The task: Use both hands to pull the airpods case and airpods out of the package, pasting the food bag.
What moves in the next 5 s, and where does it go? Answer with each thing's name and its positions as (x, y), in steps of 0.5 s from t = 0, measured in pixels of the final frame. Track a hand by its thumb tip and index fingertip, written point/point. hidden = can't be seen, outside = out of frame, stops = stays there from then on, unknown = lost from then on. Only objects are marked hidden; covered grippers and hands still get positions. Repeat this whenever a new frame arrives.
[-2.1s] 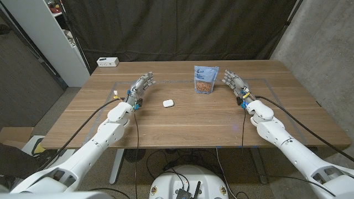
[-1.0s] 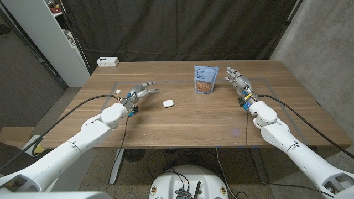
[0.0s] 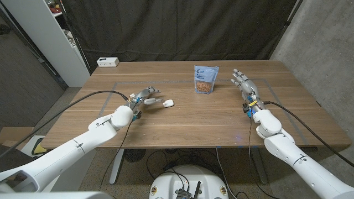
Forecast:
white AirPods case: (168, 103) (168, 103) (168, 103) (168, 103) (169, 102) (170, 94) (176, 82) (187, 69) (197, 61) (205, 58) (211, 58)
left robot hand: (162, 100)/(160, 92) (166, 103)/(163, 95) (169, 107)/(166, 98) (170, 107)/(167, 98) (170, 107)/(167, 98) (171, 98)/(169, 90) (176, 86)/(175, 77) (187, 74)/(187, 64) (197, 66)/(197, 56) (205, 62)/(206, 53) (211, 63)/(212, 53)
right robot hand: (231, 80)/(234, 70) (235, 81)/(238, 71) (239, 82)/(243, 72) (240, 83)/(244, 72) (241, 83)/(245, 72) (239, 81)/(243, 71) (241, 79)/(242, 69) (245, 77)/(243, 68) (243, 77)/(240, 68) (236, 76)/(233, 67) (231, 74)/(229, 64)

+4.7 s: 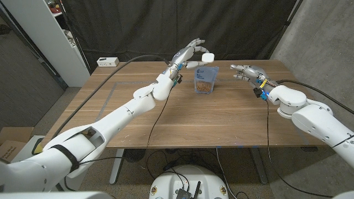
white AirPods case: (208, 57) (213, 58) (218, 59) (220, 61) stops
left robot hand: (207, 62)/(209, 53) (213, 63)/(214, 53) (218, 64)/(219, 54) (220, 66)/(221, 56) (221, 66)/(222, 56) (221, 66)/(222, 56) (221, 66)/(222, 56) (221, 66)/(222, 56) (220, 65)/(220, 55) (219, 60)/(218, 53) (217, 56)/(215, 51)
right robot hand: (233, 76)/(231, 66) (230, 72)/(227, 63) (227, 70)/(225, 62) (224, 69)/(223, 61) (222, 67)/(221, 62) (221, 67)/(221, 63) (221, 67)/(221, 63) (220, 66)/(221, 63) (220, 66)/(221, 62) (220, 65)/(223, 61) (220, 64)/(225, 60)

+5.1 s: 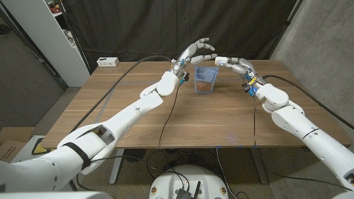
left robot hand: (217, 55)/(215, 50) (216, 55)/(214, 52) (216, 57)/(215, 54) (217, 58)/(216, 55) (218, 58)/(217, 55) (218, 58)/(218, 55) (220, 58)/(220, 55) (222, 60)/(222, 56) (223, 60)/(223, 57) (225, 62)/(223, 57) (226, 64)/(223, 58)
right robot hand: (220, 64)/(225, 60) (222, 64)/(226, 59) (221, 63)/(226, 58) (221, 63)/(226, 57) (221, 64)/(226, 57) (220, 65)/(226, 57) (220, 66)/(226, 57) (222, 68)/(223, 59) (227, 69)/(223, 60) stops

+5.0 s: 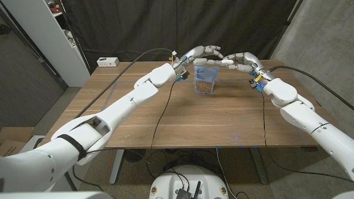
white AirPods case: (227, 62) (226, 62) (225, 60) (225, 59) (225, 58) (222, 57) (222, 57) (223, 58) (224, 59) stops
left robot hand: (226, 64)/(223, 58) (223, 64)/(222, 59) (222, 63)/(221, 59) (222, 63)/(220, 58) (220, 62)/(219, 57) (219, 63)/(217, 57) (218, 64)/(216, 58) (218, 63)/(215, 60) (218, 61)/(215, 59) (218, 59)/(216, 56) (219, 59)/(218, 55)
right robot hand: (228, 67)/(223, 59) (224, 66)/(223, 58) (223, 65)/(223, 58) (222, 64)/(223, 57) (223, 62)/(223, 56) (223, 61)/(224, 55) (222, 62)/(225, 55) (222, 63)/(225, 56) (223, 64)/(227, 57) stops

